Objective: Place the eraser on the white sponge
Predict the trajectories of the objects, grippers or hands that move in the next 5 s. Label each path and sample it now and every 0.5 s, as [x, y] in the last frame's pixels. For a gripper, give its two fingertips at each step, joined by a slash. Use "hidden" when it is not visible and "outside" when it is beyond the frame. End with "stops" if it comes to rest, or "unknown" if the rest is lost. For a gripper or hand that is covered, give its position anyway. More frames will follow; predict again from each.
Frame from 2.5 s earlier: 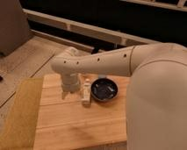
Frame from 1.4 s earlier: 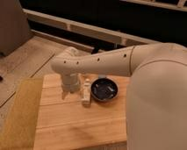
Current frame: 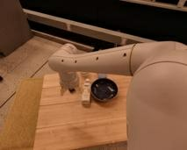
robot's right gripper: [63, 94]/[81, 91] [59, 87]/[77, 81] [69, 92]/[85, 86] [70, 92]/[85, 86] [71, 86]/[84, 78] [69, 79]/[80, 70] [67, 80]/[76, 71] [65, 82]/[76, 73] [65, 87]/[77, 80] [64, 88]/[75, 82] [66, 87]/[77, 81]

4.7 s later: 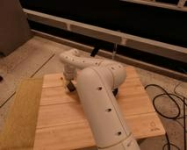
black eraser: [69, 85] [71, 84] [72, 83] [72, 77] [78, 71] [92, 69] [104, 69] [107, 68] [108, 68] [106, 64] [103, 67]
robot's right gripper: [64, 87]/[75, 81] [67, 86]/[76, 82] [72, 84]/[73, 83] [70, 76]/[72, 75] [78, 71]/[80, 69] [95, 70]/[98, 69] [105, 68]/[107, 68] [105, 69]/[107, 68] [106, 66]/[108, 66] [103, 64]/[105, 63] [100, 67]/[103, 66]

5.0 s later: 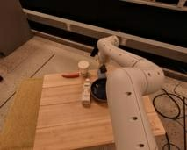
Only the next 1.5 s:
black eraser: [103, 67] [102, 68] [102, 70] [101, 72]
robot's right gripper: [100, 67]/[103, 66] [95, 72]/[107, 69] [95, 73]/[108, 69] [95, 69]/[108, 66]

